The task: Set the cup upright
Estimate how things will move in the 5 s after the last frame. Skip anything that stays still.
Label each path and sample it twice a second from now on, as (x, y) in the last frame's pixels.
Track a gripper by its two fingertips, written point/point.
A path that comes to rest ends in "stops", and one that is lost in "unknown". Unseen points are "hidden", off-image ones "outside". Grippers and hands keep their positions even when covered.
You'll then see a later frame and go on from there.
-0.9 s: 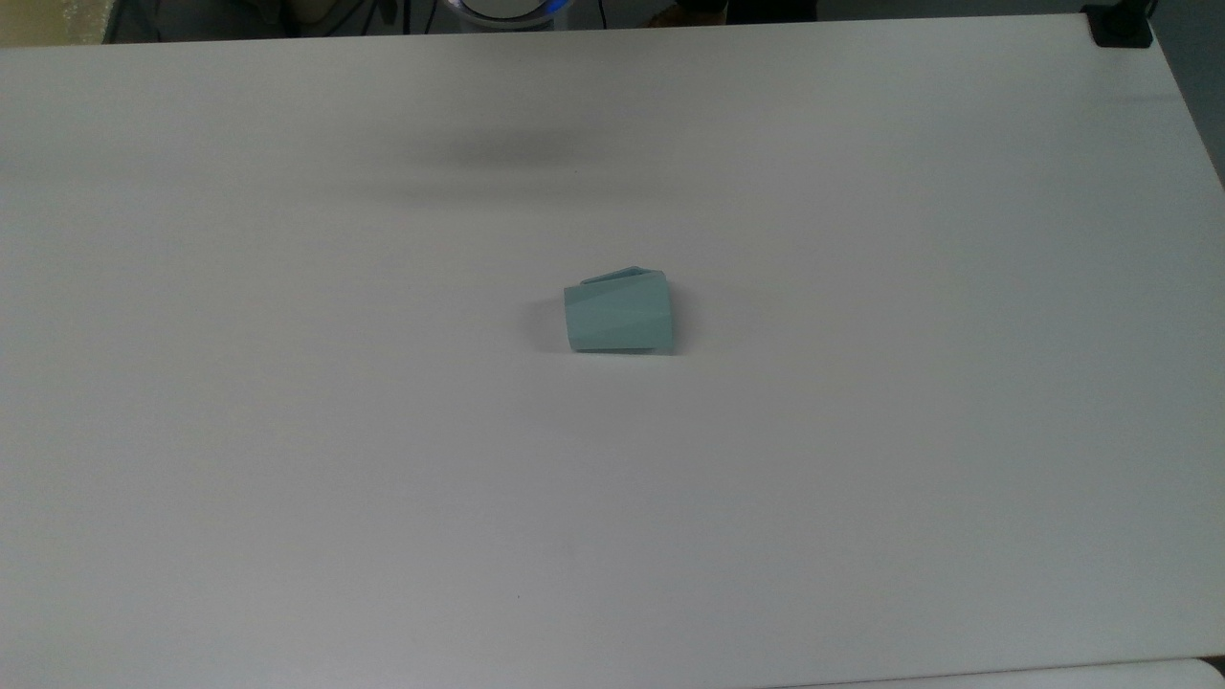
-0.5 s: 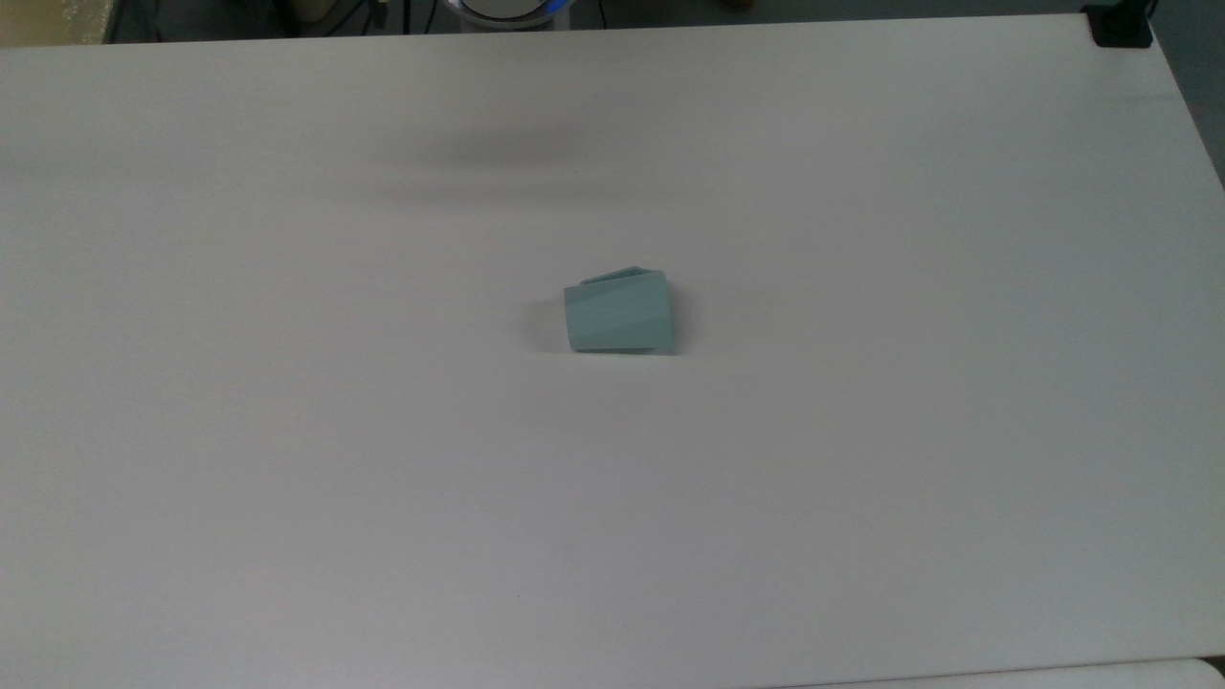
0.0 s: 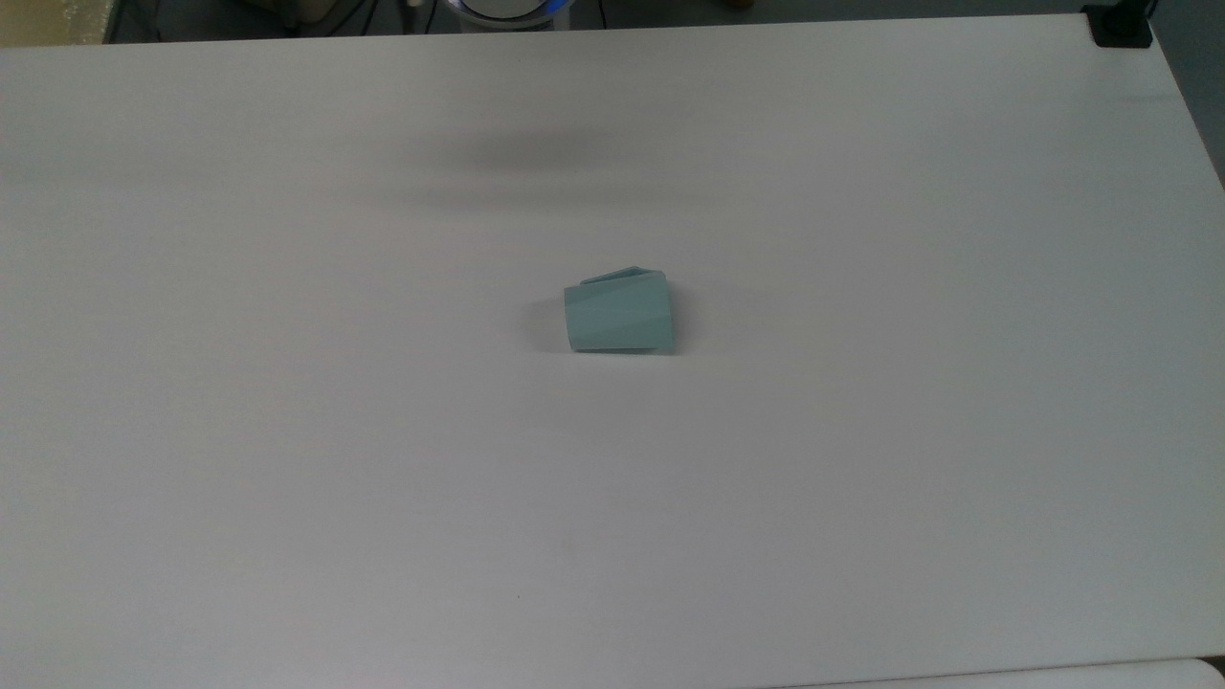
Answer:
black robot gripper: outside (475, 82)/(586, 103) (550, 145)/(633, 181) (612, 187)/(681, 225) (654, 229)/(711, 265) (671, 255)/(718, 288) (662, 270)/(704, 300) (629, 281)/(668, 309) (619, 290)/(636, 303) (618, 294)/(628, 302) (619, 284)/(628, 291)

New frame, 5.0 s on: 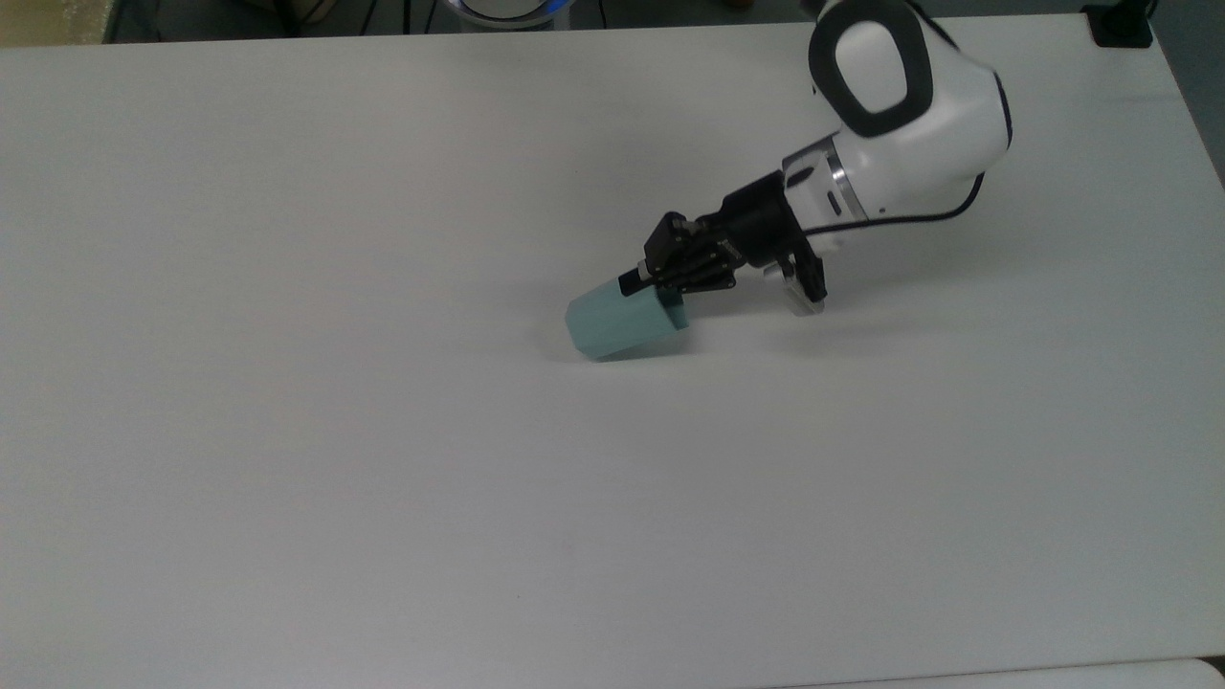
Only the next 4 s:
teal faceted cup: (626, 314) (596, 253) (573, 282) (532, 278) (506, 274) stops
black robot gripper: (622, 287)/(632, 295) (572, 233)/(583, 238) (531, 263)/(543, 265) (486, 262)/(498, 264) (457, 262)/(468, 264) (464, 270)/(478, 274) (434, 259)/(504, 277) (414, 241)/(508, 261) (396, 207)/(498, 226)

